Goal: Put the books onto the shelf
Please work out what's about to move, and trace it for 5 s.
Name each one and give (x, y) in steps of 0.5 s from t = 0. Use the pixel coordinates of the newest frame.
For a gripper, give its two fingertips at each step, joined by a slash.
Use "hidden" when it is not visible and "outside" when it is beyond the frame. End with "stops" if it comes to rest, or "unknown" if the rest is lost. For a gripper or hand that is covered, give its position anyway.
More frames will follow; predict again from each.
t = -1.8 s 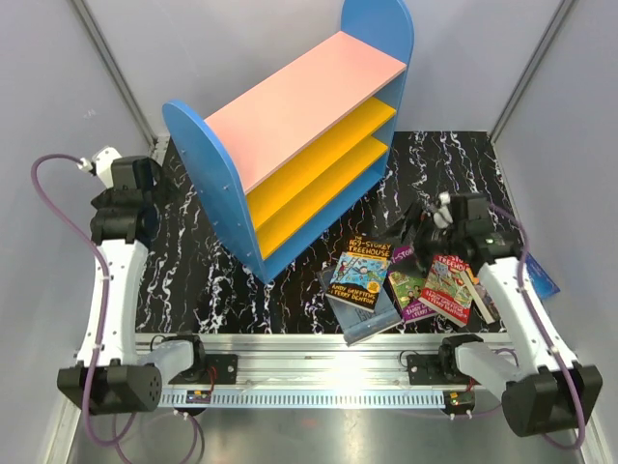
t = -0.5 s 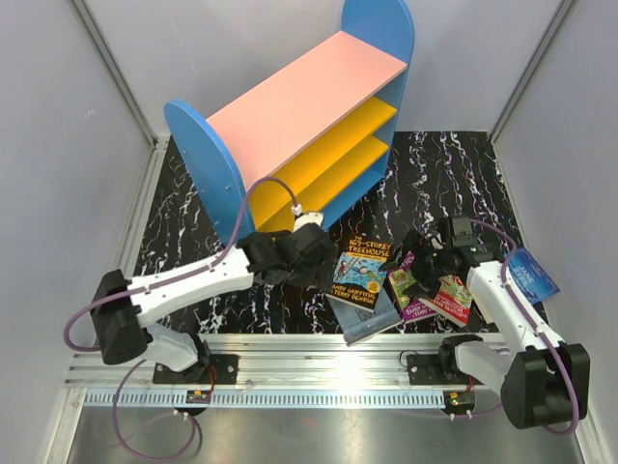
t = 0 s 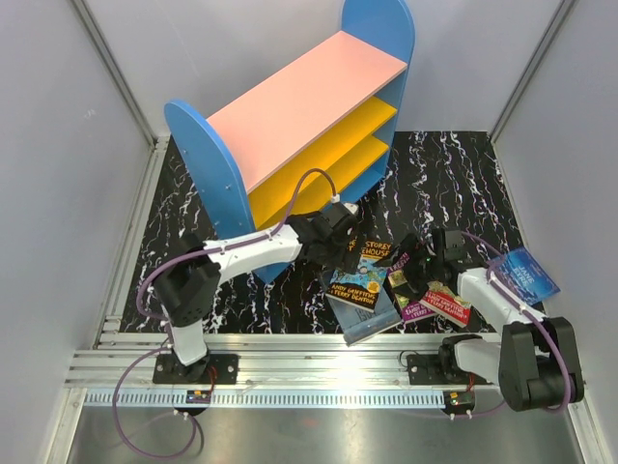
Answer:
black 169-Storey Treehouse book: (360, 273) (345, 268) (355, 267) (365, 270) (393, 271) (405, 262) (408, 266) (412, 261) (413, 211) (419, 154) (424, 148)
robot's left gripper: (323, 260)/(353, 270) (320, 264)/(349, 274) (341, 267)/(367, 278) (348, 271)/(375, 283) (345, 238)/(376, 248) (367, 228)/(396, 237) (391, 230)/(409, 233) (412, 239)/(414, 238) (424, 179)/(428, 178) (407, 130)/(410, 128) (405, 129)/(407, 126)
robot's right gripper: (376, 265)/(393, 290) (357, 255)/(371, 279) (366, 258)/(378, 274) (386, 268)/(387, 269) (417, 268)/(418, 268) (434, 258)/(434, 258) (438, 268)/(438, 268) (435, 262)/(435, 263) (444, 230)/(465, 251) (437, 231)/(450, 256) (433, 181)/(443, 206)

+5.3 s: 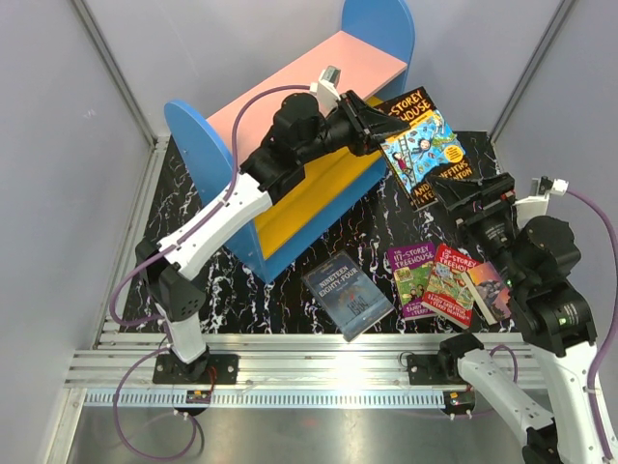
black 169-Storey Treehouse book: (425, 148) (417, 103) (409, 57) (399, 13) (385, 31) (372, 49) (364, 63) (368, 69) (373, 74) (380, 78) (366, 76)
robot's left gripper: (406, 128)/(408, 124) (403, 129)/(405, 124) (372, 139)/(391, 120) (308, 163)/(332, 154) (293, 171)/(319, 164) (308, 176)/(336, 167) (302, 178)/(330, 169) (305, 180)/(333, 172) (312, 184)/(340, 176) (324, 187)/(353, 179) (325, 194)/(354, 187)
robot's right gripper: (430, 176)/(437, 202) (440, 167)/(441, 171) (440, 90)/(443, 95) (419, 31)/(419, 36) (389, 60)/(388, 66) (398, 64)/(398, 70) (392, 40)/(392, 76) (388, 59)/(387, 98) (396, 106)/(399, 143) (396, 113)/(396, 120) (398, 36)/(395, 72)

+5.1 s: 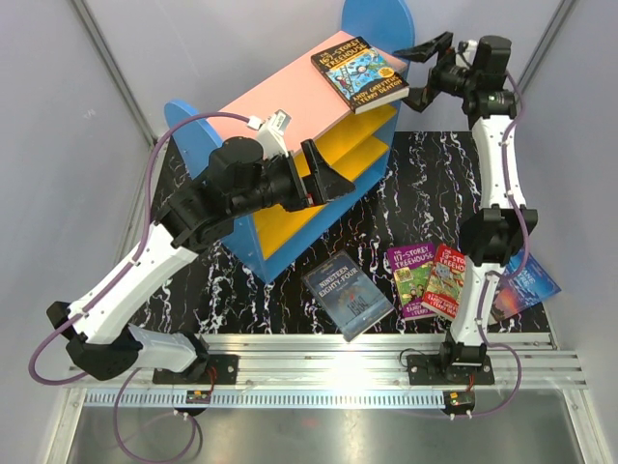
grey-blue Nineteen Eighty-Four book: (348, 296) (348, 296) (348, 296) (348, 296) (348, 296) (348, 296) (348, 296) (348, 296) (351, 299) (357, 304) (358, 311)
robot's left gripper: (326, 194)/(354, 187) (327, 194)/(355, 187) (325, 196)/(354, 190) (304, 200)/(332, 193) (300, 201)/(328, 196) (306, 218)/(336, 219) (296, 298)/(330, 297) (309, 322)/(343, 321) (325, 316)/(355, 314) (329, 313)/(358, 313) (328, 310)/(358, 311)
robot's right gripper: (394, 56)/(392, 91) (420, 117)/(420, 117) (383, 121)/(383, 121) (381, 102)/(381, 102) (390, 93)/(390, 93) (390, 158)/(403, 187) (375, 250)/(394, 275) (360, 258)/(381, 276) (352, 267)/(362, 275) (364, 281)/(374, 288) (371, 312)/(374, 315)

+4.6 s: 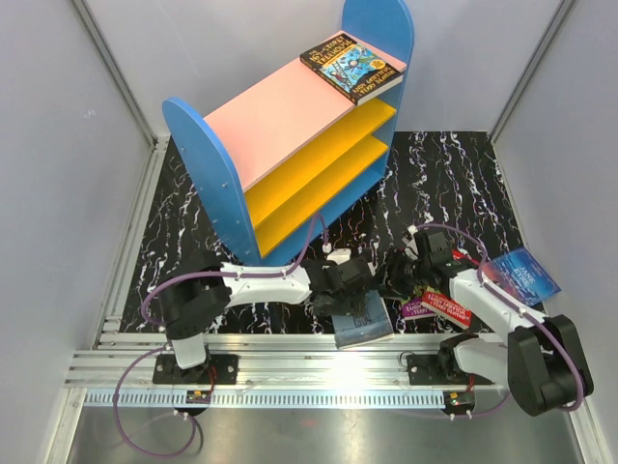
grey-blue Nineteen Eighty-Four book: (358, 306) (358, 313) (370, 259) (373, 257) (375, 237) (378, 189) (388, 163) (390, 159) (383, 121) (373, 69) (367, 51)
robot's left gripper: (329, 313)/(358, 313) (325, 308)/(358, 310) (322, 263)/(353, 263) (350, 242)/(372, 242) (368, 225)/(370, 225) (367, 167)/(371, 165) (370, 144)/(372, 140) (371, 143)/(373, 138) (360, 149)/(376, 126) (282, 173)/(302, 162) (271, 187)/(297, 179)
robot's right gripper: (365, 288)/(375, 295) (371, 310)/(374, 312) (383, 259)/(386, 260) (386, 258)/(388, 259) (381, 239)/(399, 254) (408, 243)/(422, 263) (419, 203)/(414, 230) (410, 177)/(405, 202) (418, 153)/(419, 159) (407, 54)/(409, 60) (378, 61)/(379, 67)

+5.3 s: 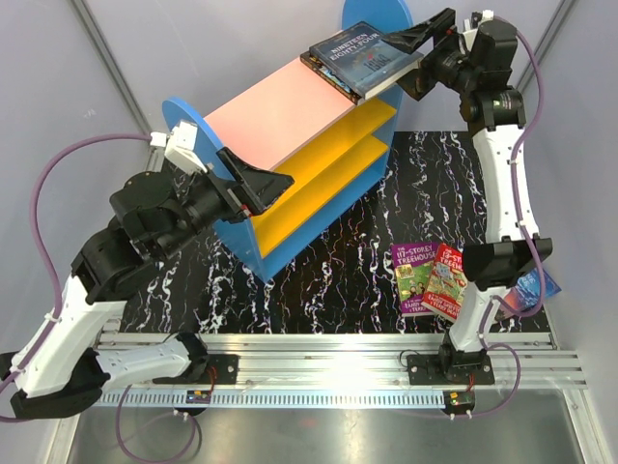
black 169-Storey Treehouse book: (351, 69) (351, 69) (354, 66) (361, 61) stops
red 13-Storey Treehouse book: (451, 285) (451, 285) (451, 285) (451, 285) (451, 285) (451, 285) (453, 286) (455, 287) (444, 251) (417, 222) (408, 219)
blue, pink and yellow shelf: (295, 147) (295, 147) (297, 145) (304, 139) stops
robot's left gripper: (265, 187)/(291, 178) (280, 189)/(309, 180) (286, 194)/(314, 185) (324, 230)/(356, 232) (362, 268)/(392, 274) (355, 269)/(384, 275) (331, 265)/(358, 269) (318, 265)/(344, 268) (313, 264)/(339, 266) (343, 259)/(368, 265) (374, 246)/(401, 266)
robot's right gripper: (385, 38)/(391, 72) (383, 46)/(383, 84) (394, 107)/(404, 142) (417, 236)/(439, 267) (419, 287)/(447, 314) (423, 266)/(455, 279) (418, 280)/(447, 285) (441, 297)/(443, 297) (432, 267)/(434, 267) (410, 234)/(411, 234) (398, 225)/(399, 225)

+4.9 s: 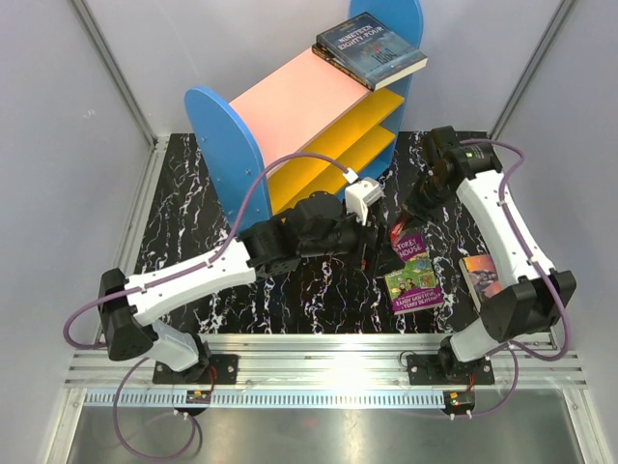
red 13-Storey Treehouse book: (409, 218) (404, 224) (400, 232) (407, 214) (387, 150) (388, 111) (393, 102) (396, 98) (400, 95) (401, 117) (403, 141)
robot's left gripper: (377, 244)/(403, 263) (366, 240)/(395, 261) (387, 244)/(391, 247) (387, 229)/(391, 231) (369, 195)/(374, 195) (380, 141)/(381, 137) (386, 142)/(387, 137) (399, 151)/(399, 147) (414, 165)/(417, 132) (366, 164)/(366, 141) (392, 138)/(392, 135)
robot's right gripper: (400, 226)/(402, 227) (396, 226)/(397, 227) (395, 223)/(396, 224) (392, 159)/(419, 187) (452, 148)/(463, 183) (438, 148)/(427, 183) (452, 128)/(434, 159) (436, 121)/(425, 139) (418, 101)/(417, 107) (424, 142)/(423, 146) (424, 148)/(422, 153)

